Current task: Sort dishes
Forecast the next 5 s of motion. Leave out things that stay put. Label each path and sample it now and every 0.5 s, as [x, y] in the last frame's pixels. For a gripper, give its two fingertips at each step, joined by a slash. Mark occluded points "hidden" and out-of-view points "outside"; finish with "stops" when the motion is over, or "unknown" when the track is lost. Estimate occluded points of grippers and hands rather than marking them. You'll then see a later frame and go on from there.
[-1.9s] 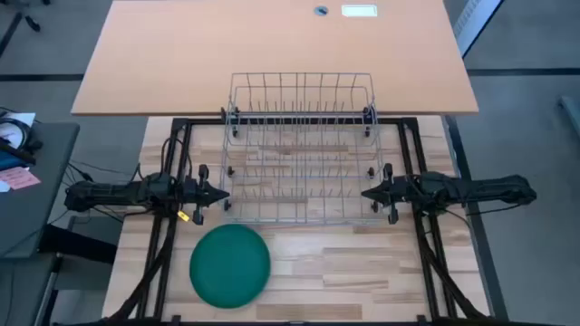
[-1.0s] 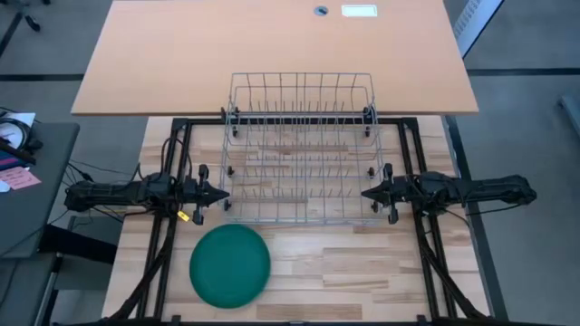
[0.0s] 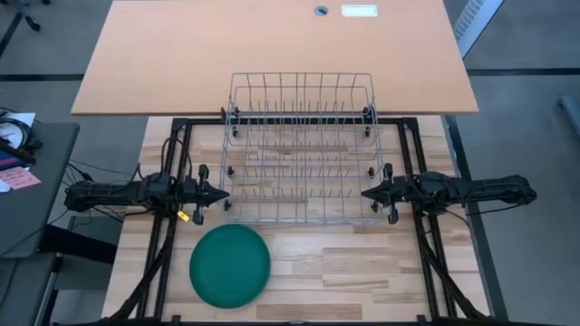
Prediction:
robot's left gripper: [231, 196]/[231, 196] [231, 196]/[231, 196] [231, 196]/[231, 196] [231, 196]/[231, 196] [215, 179]/[215, 179] [187, 135]/[187, 135] [233, 197]/[233, 197] [247, 206]/[247, 206] stops
robot's right gripper: [361, 196]/[360, 195] [361, 196]/[360, 195] [361, 196]/[360, 195] [361, 196]/[360, 195] [361, 196]/[360, 195] [361, 196]/[360, 195] [361, 196]/[360, 195] [361, 195]/[361, 195] [365, 187]/[365, 186] [387, 149]/[387, 147] [357, 224]/[357, 223]

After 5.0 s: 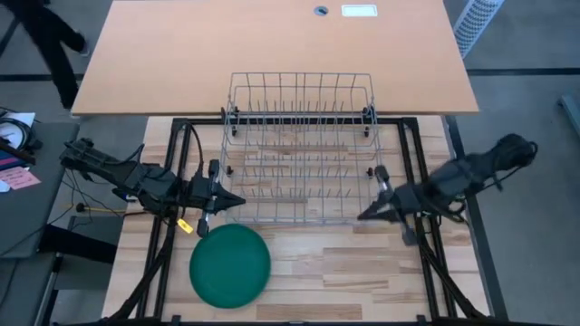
robot's left gripper: [248, 203]/[248, 203] [234, 239]/[234, 239] [226, 251]/[226, 251] [212, 251]/[212, 251] [199, 238]/[204, 244] [196, 232]/[203, 239] [199, 236]/[206, 243] [198, 237]/[204, 244] stops
robot's right gripper: [357, 224]/[357, 223] [346, 251]/[345, 250] [340, 264]/[340, 263] [338, 259]/[338, 258] [335, 251]/[335, 250] [334, 249]/[334, 248] [333, 249]/[333, 248] [333, 249]/[333, 248] [333, 249]/[333, 248] [331, 245]/[330, 244] [330, 243]/[330, 242]

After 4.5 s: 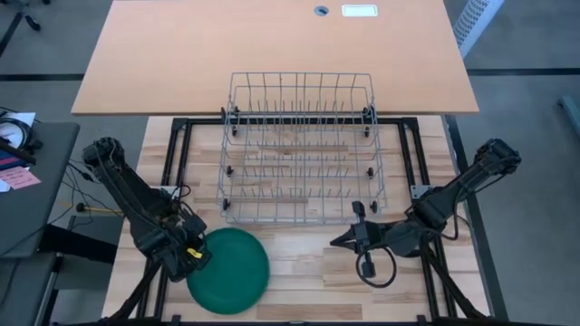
robot's left gripper: [200, 240]/[201, 240] [201, 240]/[201, 241] [201, 239]/[201, 240] [201, 239]/[202, 240] [202, 239]/[203, 240] [204, 241]/[204, 242] [206, 243]/[207, 243] [208, 244]/[208, 244] [209, 245]/[209, 246] stops
robot's right gripper: [331, 245]/[330, 244] [330, 243]/[330, 242] [302, 245]/[302, 240] [271, 269]/[272, 257] [264, 266]/[268, 254] [262, 257]/[266, 249] [260, 259]/[263, 253] [262, 258]/[264, 253] [265, 254]/[265, 254] [259, 259]/[262, 252] [258, 258]/[261, 249]

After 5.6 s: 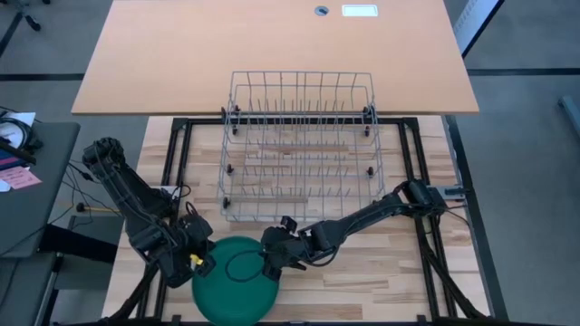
teal plate: [236, 282] [237, 281] [243, 284] [246, 287] [246, 285] stops
robot's left gripper: [214, 246]/[215, 246] [214, 246]/[214, 247] [217, 250]/[219, 254] [217, 251]/[219, 255] [218, 251]/[219, 255] [220, 249]/[223, 257] [217, 252]/[220, 260] [215, 253]/[219, 260] [217, 250]/[220, 255] stops
robot's right gripper: [259, 254]/[264, 241] [260, 249]/[261, 245] [258, 247]/[258, 246] [257, 246]/[257, 245] [256, 245]/[257, 244] [256, 244]/[256, 243] [255, 243]/[256, 242] [256, 240]/[256, 239] stops

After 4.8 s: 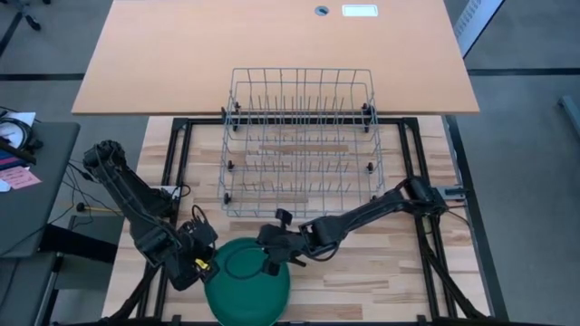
teal plate: [247, 284] [251, 283] [246, 285] [245, 286] [244, 286] [244, 286] [244, 286] [246, 284] [251, 282] [256, 281] [264, 271]
robot's right gripper: [256, 240]/[257, 236] [260, 240]/[261, 236] [255, 243]/[259, 231] [260, 245]/[265, 227] [264, 253]/[268, 234] [261, 252]/[265, 235] [261, 250]/[263, 241] [260, 245]/[260, 244] [265, 241]/[265, 241] [266, 238]/[266, 238] [275, 224]/[275, 224]

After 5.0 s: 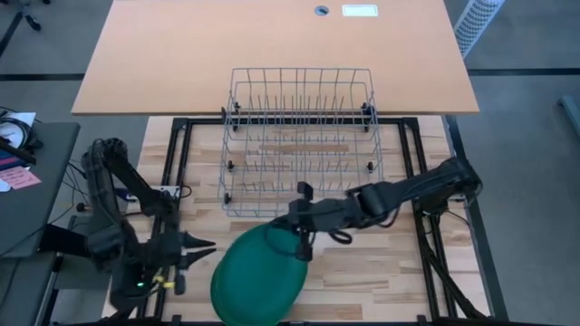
teal plate: [264, 271] [289, 259] [270, 229] [269, 213] [268, 201] [268, 197] [269, 197] [270, 197] [269, 195] [261, 175] [249, 149]
robot's left gripper: [213, 244]/[214, 249] [201, 250]/[201, 255] [218, 243]/[221, 251] [227, 217]/[234, 234] [232, 200]/[242, 215] [230, 193]/[240, 208] [233, 183]/[243, 196] [239, 181]/[239, 182] [239, 177]/[239, 177] [230, 163]/[230, 163] [207, 110]/[207, 110]
robot's right gripper: [275, 224]/[275, 224] [309, 207]/[309, 207] [296, 194]/[296, 194] [301, 189]/[302, 188] [302, 177]/[302, 177] [301, 173]/[302, 173] [302, 175]/[302, 175] [303, 174]/[303, 173] [300, 180]/[308, 172] [323, 188]/[335, 177] [343, 181]/[351, 171]

